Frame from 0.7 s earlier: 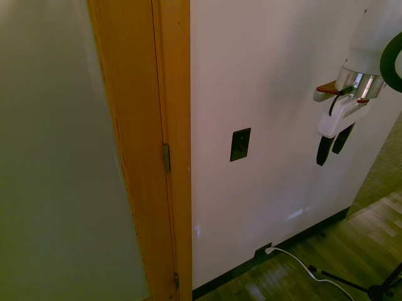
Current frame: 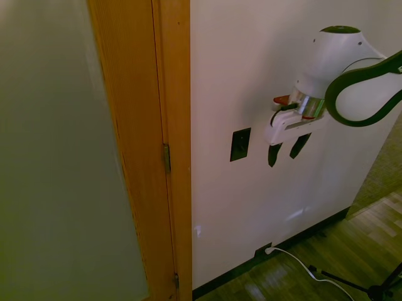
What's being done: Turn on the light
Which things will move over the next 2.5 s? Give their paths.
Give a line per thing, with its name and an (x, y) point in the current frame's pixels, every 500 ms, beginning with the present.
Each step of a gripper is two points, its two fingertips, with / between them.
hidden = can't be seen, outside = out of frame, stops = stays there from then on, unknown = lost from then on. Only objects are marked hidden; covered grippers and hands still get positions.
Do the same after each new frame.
robot gripper: (271, 166)/(293, 158) (249, 160)/(271, 154) (236, 157)/(258, 152) (237, 154)/(251, 150) (238, 154)/(242, 152) (239, 151)/(242, 150)

